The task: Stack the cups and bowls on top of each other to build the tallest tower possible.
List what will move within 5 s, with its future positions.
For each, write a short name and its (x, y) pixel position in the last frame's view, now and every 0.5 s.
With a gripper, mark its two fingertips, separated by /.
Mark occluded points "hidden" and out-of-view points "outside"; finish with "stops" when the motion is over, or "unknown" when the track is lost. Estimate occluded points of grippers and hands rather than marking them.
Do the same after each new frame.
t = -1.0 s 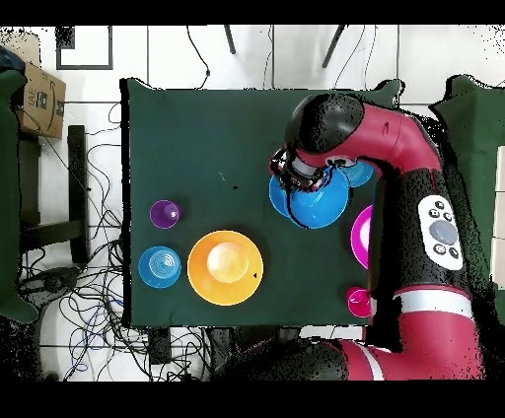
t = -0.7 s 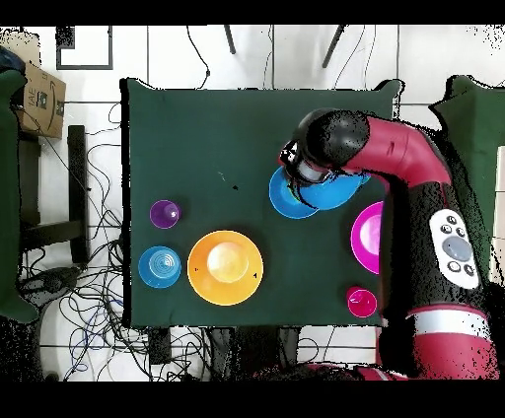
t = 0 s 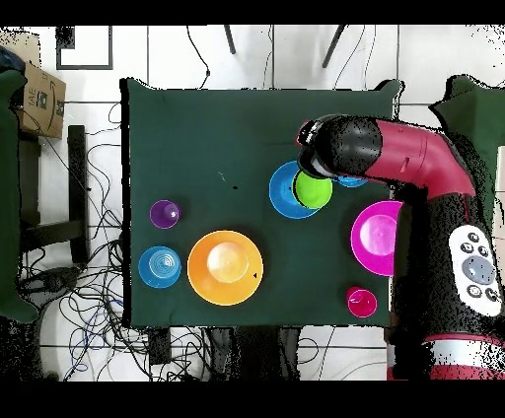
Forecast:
blue plastic bowl: (346, 150) (339, 147) (327, 159) (323, 170) (320, 174) (320, 179) (320, 183) (320, 184) (319, 188) (323, 191) (324, 191)
gripper: (325, 141)/(325, 141) (320, 137)/(320, 137) (298, 149)/(298, 149) (289, 159)/(289, 159) (288, 162)/(288, 162) (289, 171)/(289, 171) (289, 175)/(289, 175) (287, 177)/(287, 177) (288, 183)/(288, 183) (294, 186)/(294, 186) (294, 187)/(294, 187)

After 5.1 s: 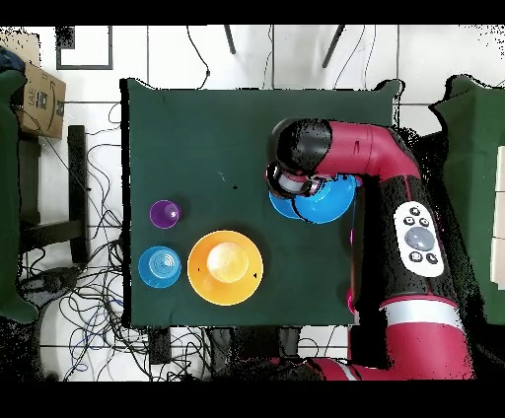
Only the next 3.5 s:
blue plastic bowl: (324, 192) (321, 193) (313, 189) (307, 185) (307, 183) (312, 182) (321, 184) (323, 185)
gripper: (294, 187)/(294, 187) (292, 188)/(292, 188) (284, 184)/(284, 184) (275, 179)/(275, 179) (275, 177)/(275, 177) (279, 175)/(279, 175) (290, 176)/(290, 176) (290, 179)/(290, 179)

